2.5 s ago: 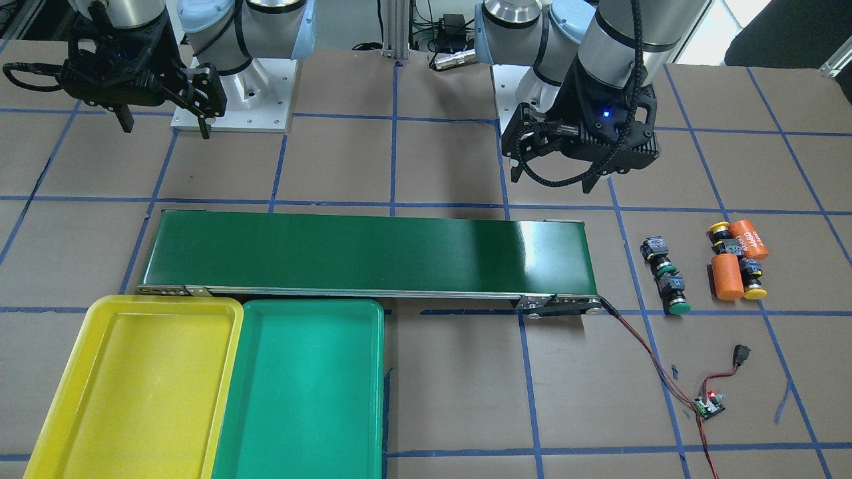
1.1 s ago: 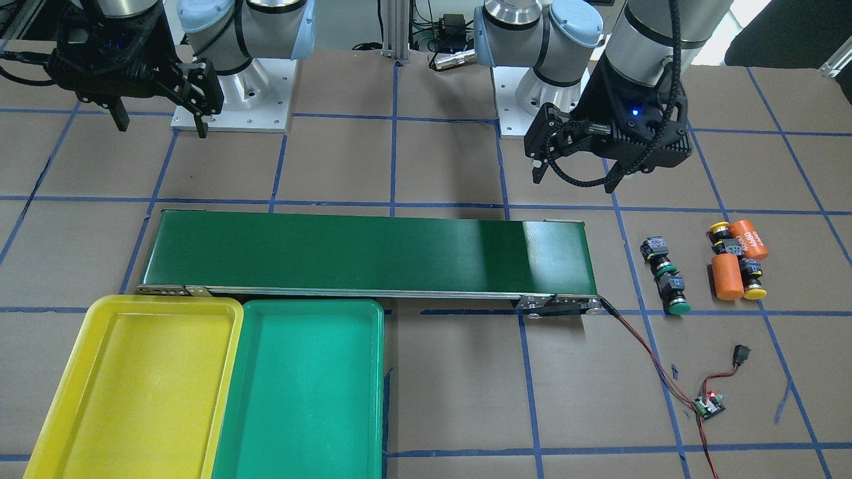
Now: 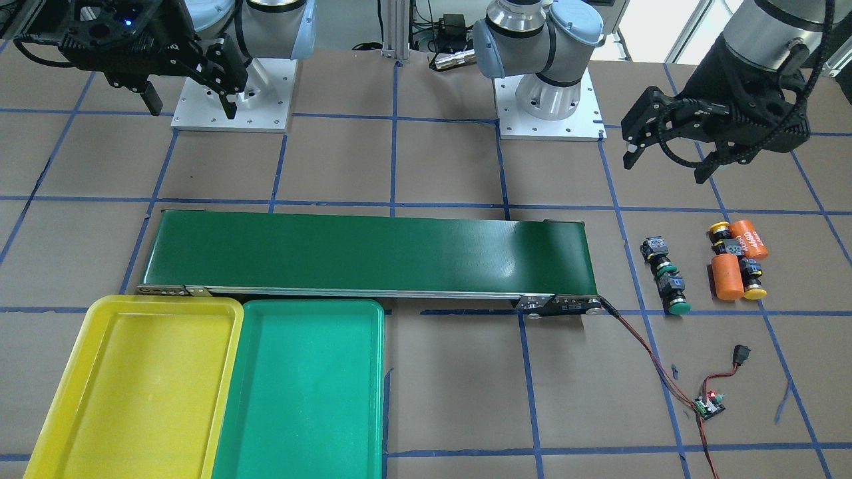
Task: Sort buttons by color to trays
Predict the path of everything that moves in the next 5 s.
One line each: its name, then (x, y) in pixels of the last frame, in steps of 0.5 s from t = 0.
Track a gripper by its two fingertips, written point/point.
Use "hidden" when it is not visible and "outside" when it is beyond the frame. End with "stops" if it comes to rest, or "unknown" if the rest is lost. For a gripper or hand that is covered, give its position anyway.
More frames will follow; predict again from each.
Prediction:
green push button: (672, 290) (672, 290) (672, 290) (672, 290) (672, 290) (659, 283) (645, 276) (599, 265) (561, 261) (523, 257) (497, 254)
robot's left gripper: (702, 185)/(640, 172) (717, 220)/(666, 216) (710, 257)/(663, 255) (698, 283)/(653, 280) (689, 289)/(651, 286) (673, 286)/(658, 284) (661, 276)/(644, 271) (604, 270)/(591, 257) (530, 260)/(524, 245) (525, 263)/(515, 234) (607, 274)/(578, 234)

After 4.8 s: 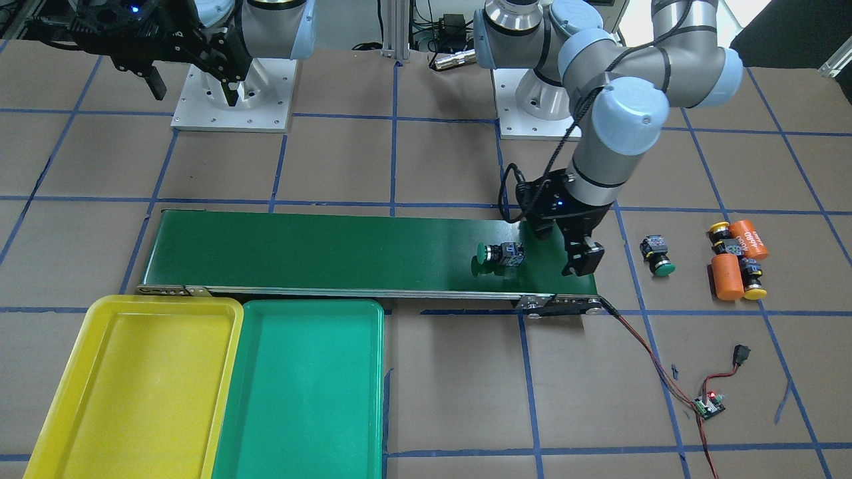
green push button: (501, 254) (493, 253) (486, 253) (480, 253) (471, 253) (462, 253) (453, 253) (444, 252) (437, 252) (429, 251) (420, 251)
green push button: (658, 255) (658, 255) (658, 255) (658, 255) (658, 255) (635, 253) (598, 249) (558, 252) (518, 259) (503, 261) (495, 261)
robot's left gripper: (560, 271)/(539, 229) (671, 267)/(632, 233) (709, 254)/(664, 242) (671, 247)/(634, 247) (661, 250)/(635, 250) (675, 252)/(658, 250) (622, 253)/(605, 239) (552, 254)/(544, 234) (529, 267)/(518, 237) (548, 254)/(522, 208) (583, 213)/(538, 176)
robot's right gripper: (232, 103)/(165, 95) (229, 108)/(163, 98) (226, 135)/(178, 106) (232, 153)/(202, 114) (237, 163)/(214, 121) (240, 182)/(221, 139) (255, 183)/(238, 140) (268, 183)/(253, 141) (285, 192)/(271, 149) (295, 195)/(280, 152) (300, 195)/(287, 151)

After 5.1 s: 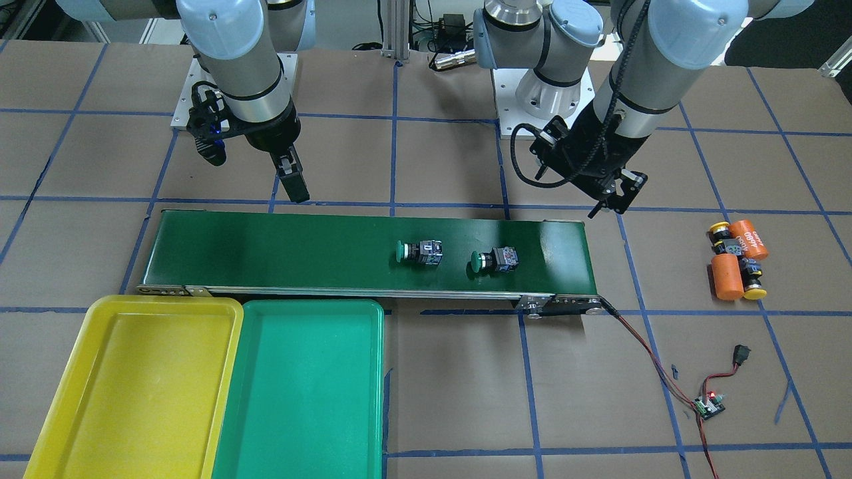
green push button: (419, 251) (410, 251) (401, 251) (393, 251) (385, 250) (376, 250) (368, 250) (360, 250) (353, 250) (346, 249) (338, 249)
green push button: (494, 261) (486, 261) (477, 261) (469, 260) (461, 260) (453, 259) (445, 259) (437, 259) (429, 258) (422, 258) (414, 258)
plain orange cylinder: (727, 277) (727, 277) (727, 277) (727, 277) (727, 277) (726, 277) (723, 277) (720, 274) (716, 272) (713, 269) (668, 264)
robot's left gripper: (589, 213)/(541, 178) (658, 218)/(606, 204) (732, 231)/(685, 227) (755, 265)/(710, 259) (743, 275)/(701, 267) (734, 277)/(695, 269) (726, 277)/(695, 271) (722, 274)/(700, 269) (717, 272)/(695, 266) (715, 269)/(692, 263) (681, 265)/(657, 254)
robot's right gripper: (302, 195)/(288, 152) (314, 206)/(300, 163) (329, 220)/(317, 178) (326, 226)/(315, 182) (314, 231)/(308, 187) (313, 239)/(311, 194) (312, 247)/(311, 202) (323, 249)/(320, 205) (330, 254)/(326, 210) (340, 257)/(335, 214) (341, 258)/(335, 215)

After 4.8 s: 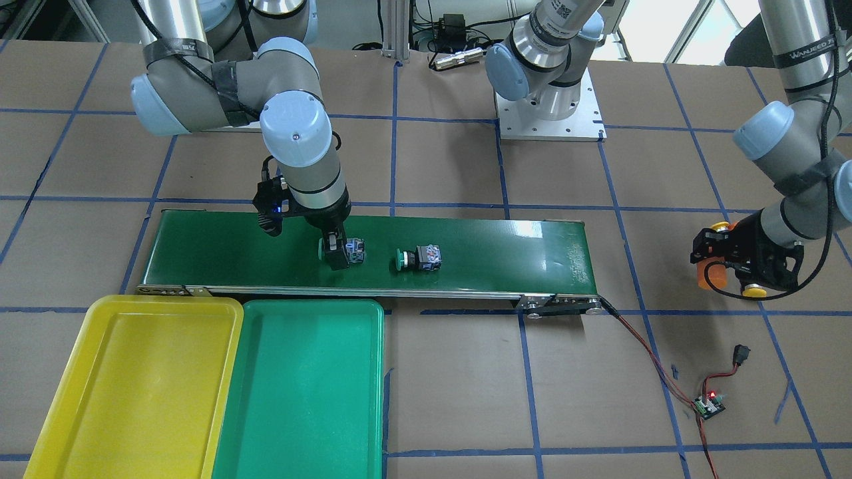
green push button: (342, 249) (332, 249) (322, 253) (306, 286) (293, 319) (294, 349) (294, 380) (294, 389) stops
green push button: (418, 258) (408, 258) (399, 258) (390, 258) (382, 258) (373, 257) (363, 257) (355, 257) (346, 256) (337, 256) (328, 255)
plain orange cylinder: (711, 267) (610, 258) (516, 250) (493, 250) (472, 250) (464, 251) (455, 251) (447, 251) (438, 251) (429, 251) (420, 251)
yellow push button: (752, 278) (752, 278) (752, 278) (752, 278) (752, 278) (752, 278) (752, 278) (752, 278) (755, 278) (759, 277) (732, 275)
robot's left gripper: (704, 264)/(681, 257) (627, 263)/(605, 246) (526, 262)/(517, 240) (494, 263)/(487, 223) (566, 271)/(543, 231) (704, 265)/(656, 237) (767, 257)/(717, 242) (776, 282)/(732, 270) (768, 286)/(731, 276) (759, 282)/(744, 278) (757, 281)/(741, 276)
robot's right gripper: (341, 257)/(336, 215) (341, 254)/(337, 223) (335, 254)/(333, 238) (310, 283)/(305, 267) (312, 317)/(301, 304) (315, 335)/(301, 319) (318, 333)/(287, 298) (294, 292)/(274, 249) (283, 264)/(276, 216) (296, 264)/(294, 216) (305, 258)/(302, 211)

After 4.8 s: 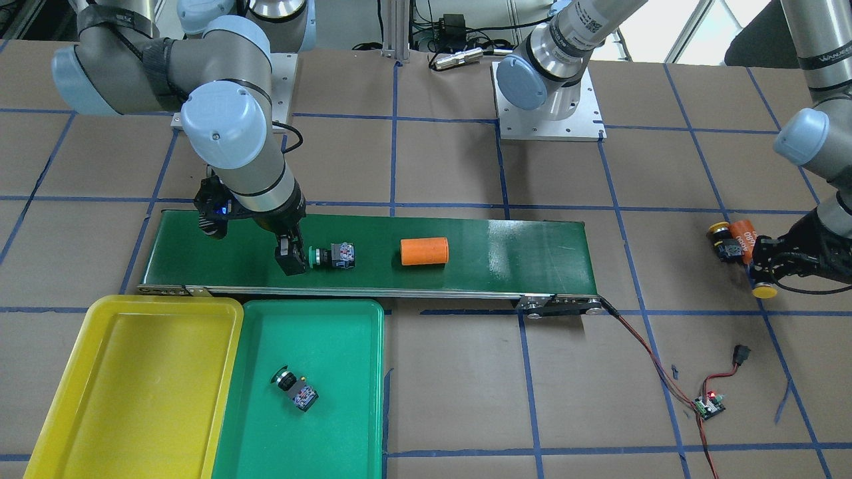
green push button: (332, 255) (323, 255) (314, 255) (306, 255) (297, 254) (293, 267) (292, 288) (291, 309) (299, 324) (313, 336) (319, 341)
plain orange cylinder: (423, 251) (415, 251) (406, 250) (397, 250) (388, 250) (379, 250) (369, 249) (359, 249) (350, 248) (342, 248) (332, 247)
yellow push button: (762, 277) (693, 272) (625, 268) (563, 265) (506, 262) (479, 260) (469, 260) (460, 260) (452, 259) (443, 259) (434, 259)
robot's left gripper: (764, 281)/(748, 277) (724, 280)/(708, 272) (642, 280)/(629, 267) (545, 271)/(539, 256) (485, 262)/(480, 232) (533, 272)/(515, 229) (660, 278)/(621, 243) (739, 247)/(696, 226) (757, 239)/(717, 230) (770, 241)/(732, 236) (765, 246)/(730, 241)
robot's right gripper: (302, 260)/(300, 213) (308, 262)/(305, 215) (312, 264)/(309, 218) (313, 260)/(309, 215) (314, 250)/(310, 220) (311, 253)/(307, 233) (304, 270)/(300, 249) (304, 308)/(297, 287) (323, 322)/(313, 303) (333, 326)/(319, 305) (333, 330)/(307, 289)

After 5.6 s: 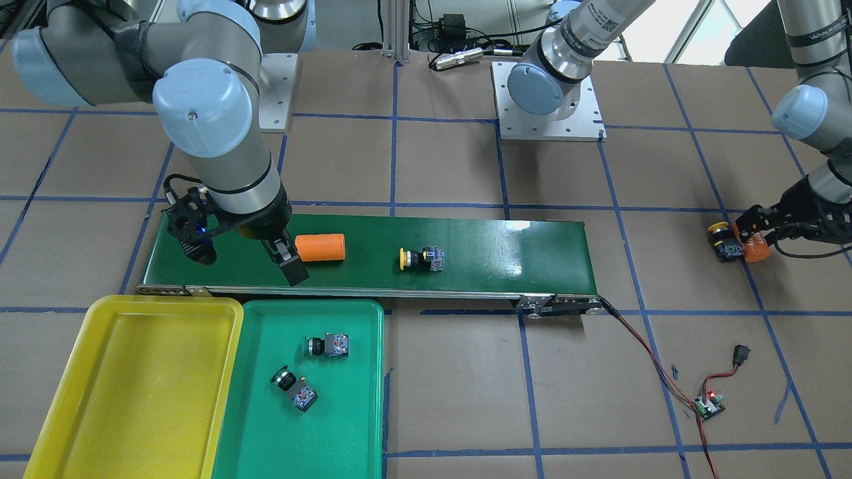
plain orange cylinder: (319, 247) (311, 247) (302, 247) (294, 246) (287, 246) (277, 246) (267, 246) (258, 245) (250, 245) (241, 245) (236, 245)
yellow push button: (422, 259) (413, 259) (404, 258) (396, 258) (390, 258) (380, 258) (370, 257) (361, 257) (352, 257) (343, 257) (338, 257)
orange cylinder with white print: (751, 242) (744, 244) (737, 245) (724, 246) (691, 246) (630, 247) (572, 248) (534, 251) (502, 256) (470, 261) (451, 263)
robot's left gripper: (757, 246)/(736, 243) (772, 244)/(750, 240) (768, 245)/(744, 239) (731, 251)/(705, 242) (679, 250)/(652, 243) (625, 248)/(599, 249) (582, 248)/(560, 257) (536, 241)/(521, 259) (487, 224)/(477, 245) (490, 216)/(475, 250) (559, 227)/(533, 258)
robot's right gripper: (298, 278)/(274, 234) (286, 255)/(267, 208) (291, 250)/(274, 202) (294, 249)/(277, 202) (308, 247)/(292, 200) (310, 243)/(296, 196) (311, 240)/(299, 195) (319, 248)/(308, 205) (322, 251)/(313, 209) (331, 255)/(321, 213) (339, 265)/(331, 223)

